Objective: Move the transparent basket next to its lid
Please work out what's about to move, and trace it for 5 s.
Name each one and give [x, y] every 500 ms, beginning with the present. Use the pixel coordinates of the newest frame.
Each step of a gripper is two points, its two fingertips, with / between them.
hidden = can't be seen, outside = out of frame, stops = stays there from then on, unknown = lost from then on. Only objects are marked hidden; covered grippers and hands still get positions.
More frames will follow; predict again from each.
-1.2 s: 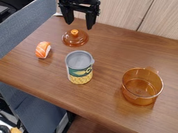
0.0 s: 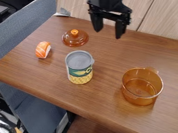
transparent orange pot: [142, 86] [142, 86] [142, 86] [142, 86] [142, 86] [142, 86] [140, 85] [136, 78] [128, 47] [112, 29] [94, 31]
black robot gripper: [98, 31]/[118, 38] [121, 38]/[141, 48] [140, 50]/[161, 63] [149, 65]/[169, 81] [147, 80]/[165, 97] [145, 92]/[159, 108] [147, 99]/[151, 104] [143, 89]/[146, 94] [136, 57]/[140, 61] [122, 39]/[125, 41] [104, 40]/[107, 42]

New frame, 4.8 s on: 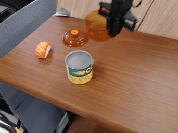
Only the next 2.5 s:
transparent orange pot: [100, 26] [88, 38] [85, 46] [84, 49] stops
black robot gripper: [110, 35]/[113, 37] [97, 46]/[101, 48] [93, 52]/[97, 55] [90, 53]/[99, 58] [87, 47]/[103, 56] [92, 31]/[109, 40]

